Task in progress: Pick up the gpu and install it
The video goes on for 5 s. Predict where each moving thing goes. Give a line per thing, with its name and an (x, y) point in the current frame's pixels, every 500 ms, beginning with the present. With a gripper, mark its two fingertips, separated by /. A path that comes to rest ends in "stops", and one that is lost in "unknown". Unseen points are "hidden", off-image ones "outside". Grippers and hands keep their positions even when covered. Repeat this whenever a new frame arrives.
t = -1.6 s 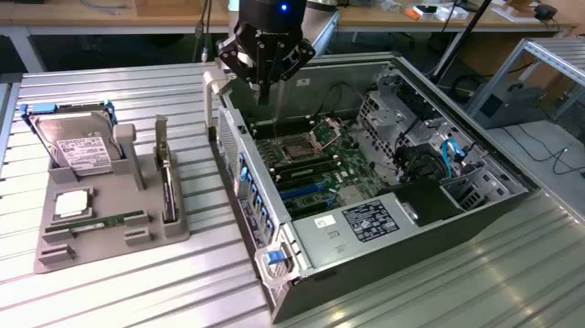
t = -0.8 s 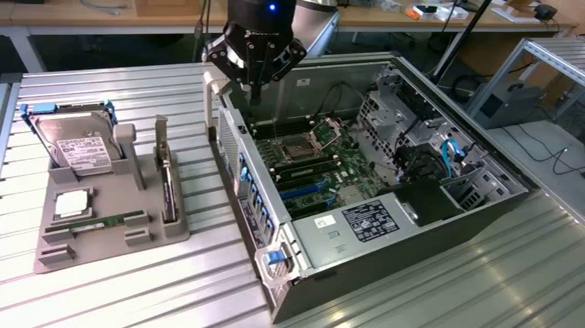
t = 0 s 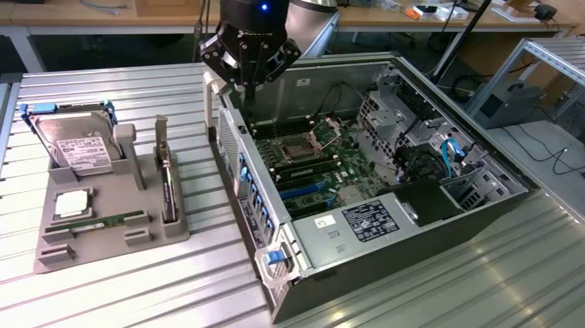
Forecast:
robot gripper: (248, 104)/(252, 104) (245, 104)/(250, 104) (243, 105)/(247, 105) (240, 105)/(245, 105) (237, 106)/(242, 106) (232, 106)/(238, 106) (228, 107)/(234, 107) (225, 107)/(230, 107) (220, 108)/(226, 108) (216, 109)/(221, 109) (211, 109)/(217, 109)

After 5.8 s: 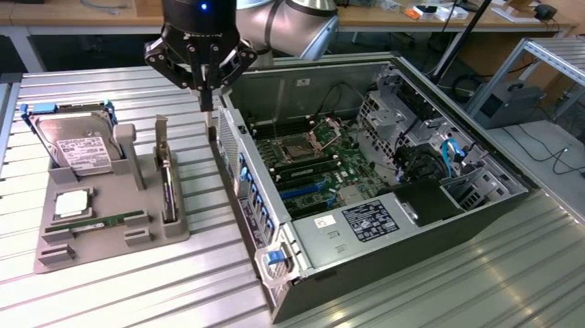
robot gripper: (204, 110)/(209, 110) (200, 111)/(205, 111) (196, 112)/(202, 112) (192, 112)/(198, 112) (187, 113)/(194, 112) (183, 113)/(189, 113) (178, 114)/(185, 113) (173, 115)/(179, 114) (168, 115)/(174, 115) (163, 116)/(169, 116) (162, 116)/(168, 116)

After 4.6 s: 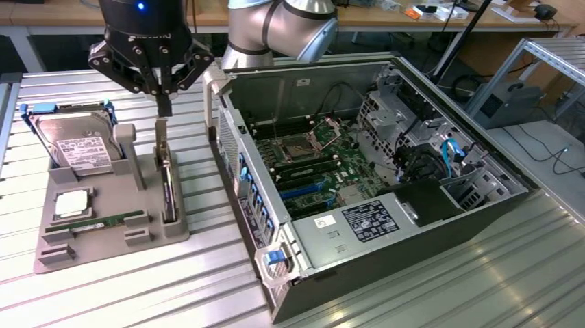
robot gripper: (162, 116)/(168, 116) (162, 116)/(168, 116) (162, 116)/(168, 116) (160, 116)/(170, 116) (153, 117)/(176, 114) (150, 117)/(180, 114) (150, 120)/(180, 118) (151, 123)/(181, 120) (151, 125)/(181, 122) stops

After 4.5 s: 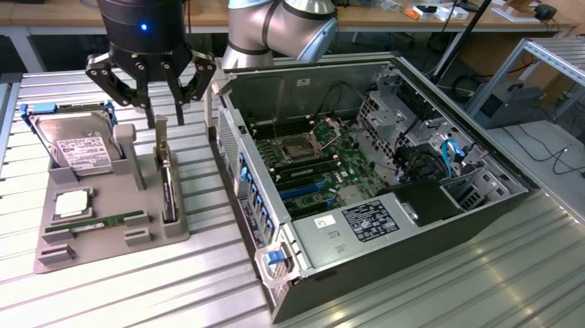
robot gripper: (152, 128)/(181, 124) (152, 129)/(181, 126) (152, 130)/(181, 127) (152, 132)/(182, 129) (153, 133)/(182, 130) (153, 134)/(182, 131) (153, 135)/(182, 132) (154, 137)/(182, 134) stops

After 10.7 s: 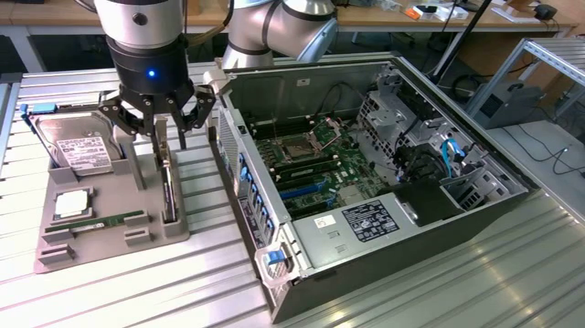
robot gripper: (156, 151)/(184, 148) (156, 153)/(183, 149) (155, 155)/(182, 151) (154, 156)/(182, 153) (154, 158)/(182, 155) (154, 159)/(182, 156) (155, 160)/(182, 157) stops

